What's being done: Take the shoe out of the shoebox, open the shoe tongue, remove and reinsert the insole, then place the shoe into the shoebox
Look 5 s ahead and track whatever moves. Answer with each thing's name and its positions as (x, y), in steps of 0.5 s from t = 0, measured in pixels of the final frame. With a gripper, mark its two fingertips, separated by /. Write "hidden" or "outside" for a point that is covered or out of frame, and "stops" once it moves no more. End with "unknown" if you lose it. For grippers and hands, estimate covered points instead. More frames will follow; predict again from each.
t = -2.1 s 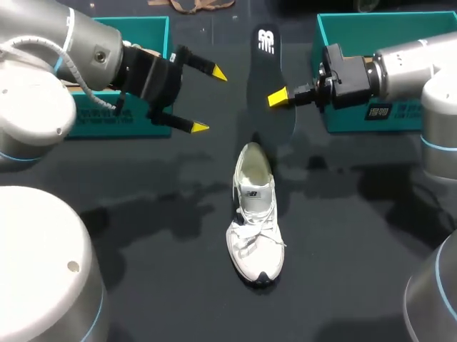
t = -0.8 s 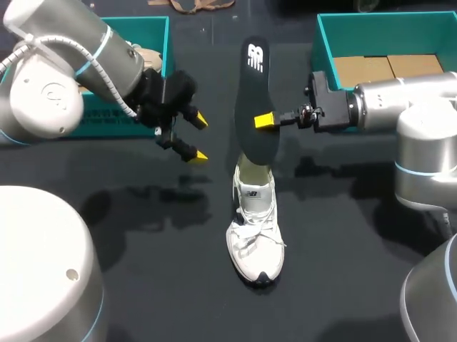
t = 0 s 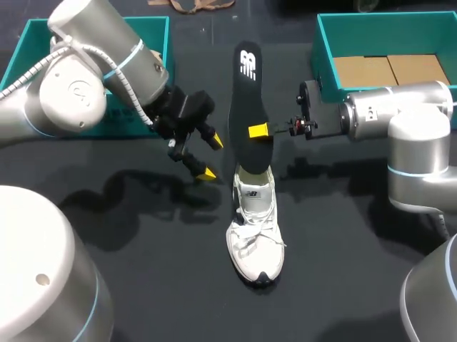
black insole: (250, 112) (248, 113) (247, 116) (247, 118) (246, 119) (247, 124) (250, 131) (252, 138) (253, 150) stops
robot's left gripper: (218, 151)/(212, 178) (219, 162)/(214, 189) (220, 161)/(216, 190) (223, 166)/(220, 195) (226, 169)/(223, 198) stops
robot's right gripper: (249, 134)/(249, 134) (245, 138)/(245, 138) (246, 139)/(246, 138) (246, 143)/(245, 142) (244, 144)/(244, 143) (246, 149)/(246, 148) (246, 158)/(246, 157) (247, 160)/(248, 160) (252, 179)/(252, 179) (249, 184)/(249, 182) (247, 181)/(248, 176)

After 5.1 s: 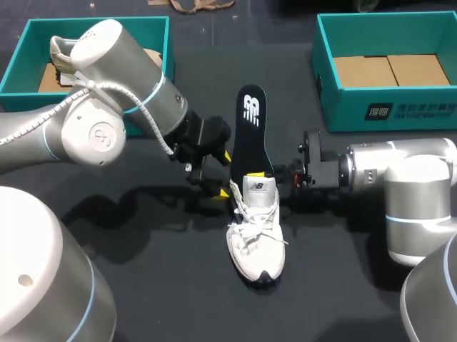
black insole: (252, 152) (252, 152) (253, 152) (254, 161) (255, 175) (254, 173) (255, 174) (255, 180) (255, 186) (254, 187) (255, 198)
robot's right gripper: (247, 180)/(247, 176) (247, 177)/(247, 172) (244, 163)/(244, 158) (245, 165)/(246, 165) (248, 182)/(248, 182) (245, 175)/(246, 171) (246, 162)/(246, 160) (246, 173)/(246, 172) (245, 176)/(246, 173) (245, 161)/(246, 157) (246, 172)/(246, 171)

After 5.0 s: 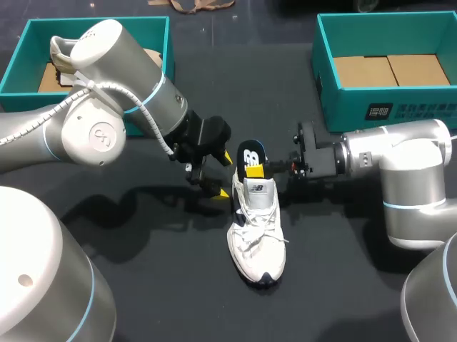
black insole: (255, 198) (254, 200) (254, 203) (255, 212) stops
robot's left gripper: (227, 168)/(225, 197) (227, 168)/(225, 197) (227, 168)/(225, 197) (227, 168)/(225, 197) (227, 168)/(225, 197) (227, 168)/(225, 197) (224, 160)/(220, 190) (213, 154)/(205, 184) (183, 123)/(168, 149) (167, 104)/(144, 126) (162, 96)/(133, 115)
robot's right gripper: (246, 172)/(246, 171) (242, 175)/(242, 171) (243, 163)/(243, 163) (242, 177)/(242, 175) (243, 164)/(245, 162) (243, 176)/(243, 175) (242, 173)/(249, 163) (253, 163)/(263, 154) (276, 140)/(286, 137) (294, 127)/(295, 127) (283, 130)/(284, 130)

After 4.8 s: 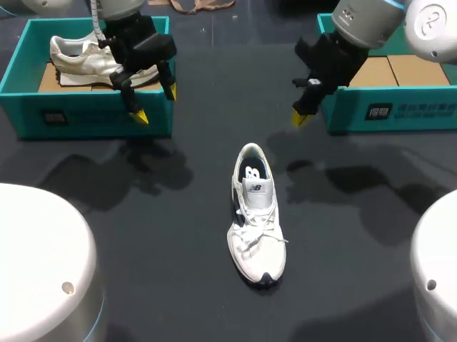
robot's left gripper: (169, 102)/(146, 123) (153, 80)/(120, 97) (152, 81)/(118, 97) (152, 76)/(118, 92) (149, 75)/(117, 91) stops
robot's right gripper: (293, 125)/(293, 125) (265, 146)/(266, 146) (262, 144)/(262, 144) (246, 149)/(246, 149) (245, 152)/(246, 152) (246, 159)/(246, 159) (255, 175)/(256, 175) (256, 190)/(257, 190) (260, 183)/(260, 183) (259, 189)/(259, 189) (259, 177)/(259, 177)

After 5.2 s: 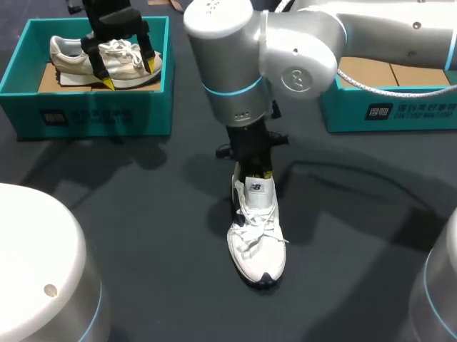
robot's right gripper: (256, 181)/(262, 179) (247, 189)/(264, 186) (234, 194)/(272, 187) (234, 196)/(273, 189) (230, 195)/(271, 188) (237, 211)/(274, 208) (255, 204)/(265, 202) (256, 194)/(263, 193) (253, 206)/(263, 205) (256, 198)/(266, 196) (248, 179)/(264, 167)

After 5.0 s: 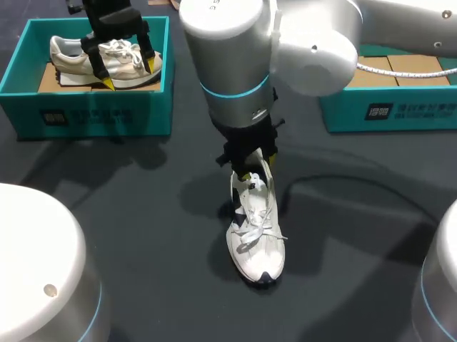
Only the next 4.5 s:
white sneaker: (255, 217) (255, 217) (255, 217) (255, 218) (256, 215) (258, 211) (277, 197) (304, 171) (344, 129) (377, 96)
robot's right gripper: (248, 179)/(264, 167) (243, 163)/(261, 129) (254, 166)/(252, 131) (253, 165)/(252, 133) (252, 168)/(252, 143) (251, 167)/(251, 157) (268, 145)/(269, 140) (292, 111)/(292, 106) (329, 76)/(329, 71) (358, 47)/(357, 42)

